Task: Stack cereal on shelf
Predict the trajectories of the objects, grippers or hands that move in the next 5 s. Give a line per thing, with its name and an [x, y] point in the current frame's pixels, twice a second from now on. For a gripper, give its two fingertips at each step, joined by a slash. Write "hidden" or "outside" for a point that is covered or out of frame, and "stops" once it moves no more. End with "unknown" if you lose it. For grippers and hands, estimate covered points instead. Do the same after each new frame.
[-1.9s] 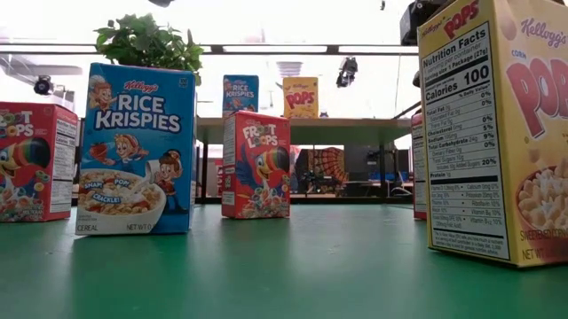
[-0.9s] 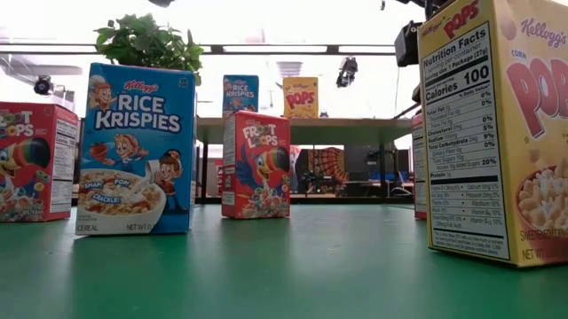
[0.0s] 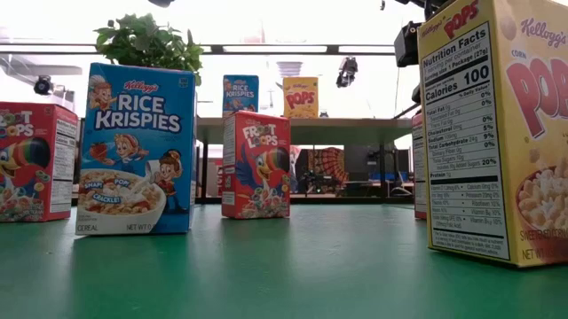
red Froot Loops box: [446, 164] [446, 164] [446, 164] [446, 164] [417, 103] [385, 38] [362, 51] [355, 70] [358, 88] [353, 99] [351, 102]
robot's right gripper: [457, 137]/[439, 144] [456, 137]/[439, 144] [455, 137]/[438, 144] [454, 137]/[438, 143] [448, 130]/[434, 136] [393, 9]/[385, 29] [361, 28]/[356, 38] [356, 54]/[355, 59] [354, 77]/[352, 80] [350, 95]/[348, 97] [349, 95]/[347, 97]

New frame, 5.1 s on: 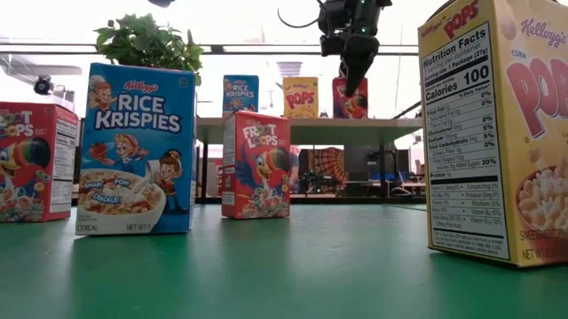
robot's right gripper: [349, 95]/[347, 97] [347, 94]/[345, 97] [350, 94]/[346, 97] [353, 94]/[350, 97] [355, 82]/[353, 85] [359, 79]/[357, 81] [346, 66]/[348, 68] [327, 74]/[327, 74] [329, 79]/[329, 79] [330, 79]/[330, 79] [327, 69]/[327, 70]

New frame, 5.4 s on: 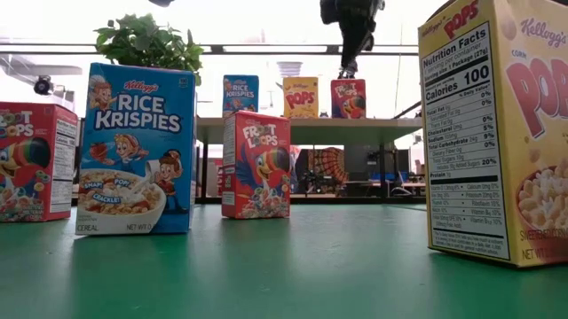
robot's right gripper: [344, 65]/[344, 66] [360, 89]/[360, 89] [352, 88]/[352, 88] [338, 86]/[338, 86] [334, 79]/[334, 79] [317, 59]/[317, 59] [397, 19]/[397, 20] [493, 6]/[492, 7] outside outside/[460, 59] [547, 34]/[480, 69]

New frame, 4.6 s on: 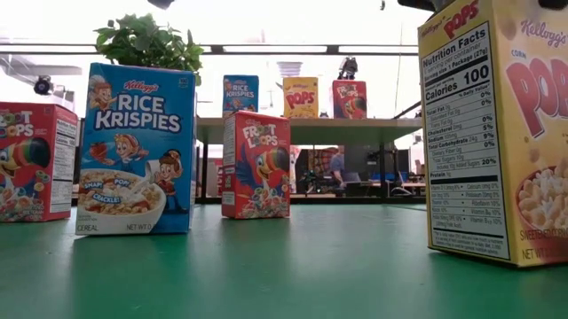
yellow Corn Pops box: [508, 133] [505, 132] [460, 89] [353, 22] [316, 60] [315, 76] [317, 82] [319, 89] stops
robot's right gripper: [559, 11]/[465, 68] [542, 36]/[483, 67] outside/[465, 27] outside [325, 37]/[327, 42] [322, 51]/[324, 55] [318, 63]/[319, 67] [317, 62]/[319, 68] [331, 41]/[332, 47] [335, 24]/[335, 24] [347, 57]/[347, 57]

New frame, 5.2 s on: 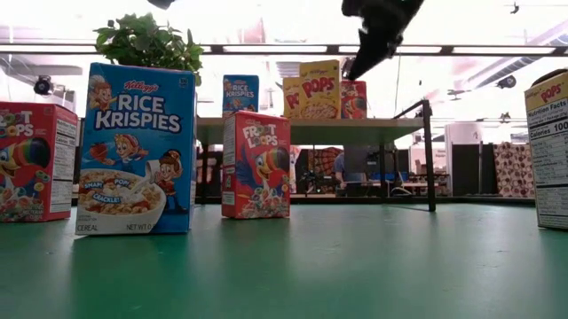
yellow Corn Pops box: [319, 90] [317, 91] [314, 92] [308, 92] [303, 92] stops
robot's right gripper: [349, 77]/[349, 77] [341, 100]/[341, 100] [335, 86]/[335, 86] [332, 90]/[332, 90] [325, 79]/[325, 79] [324, 76]/[324, 76] [326, 70]/[326, 70] [334, 37]/[334, 37] [311, 74]/[311, 74] [250, 83]/[250, 84] [254, 100]/[255, 101]

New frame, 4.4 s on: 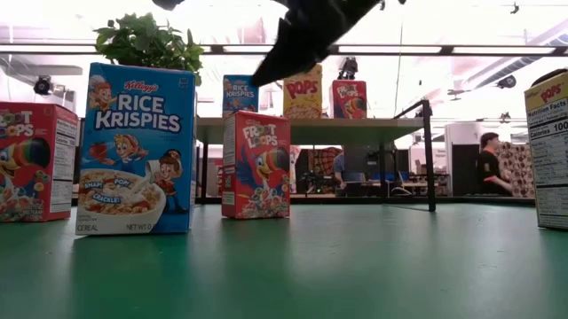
red Froot Loops box: [256, 165] [256, 165] [256, 165] [256, 165] [261, 165] [261, 163] [284, 119] [321, 98] [358, 82] [362, 85] [357, 91]
robot's right gripper: [256, 84]/[256, 84] [250, 92]/[252, 94] [257, 105]/[256, 108] [259, 133]/[258, 132] [263, 135]/[261, 137] [262, 134]/[261, 136] [278, 98]/[276, 105] [352, 27]/[347, 36] [364, 54]/[360, 58] [360, 62]/[357, 66] [355, 80]/[352, 83]

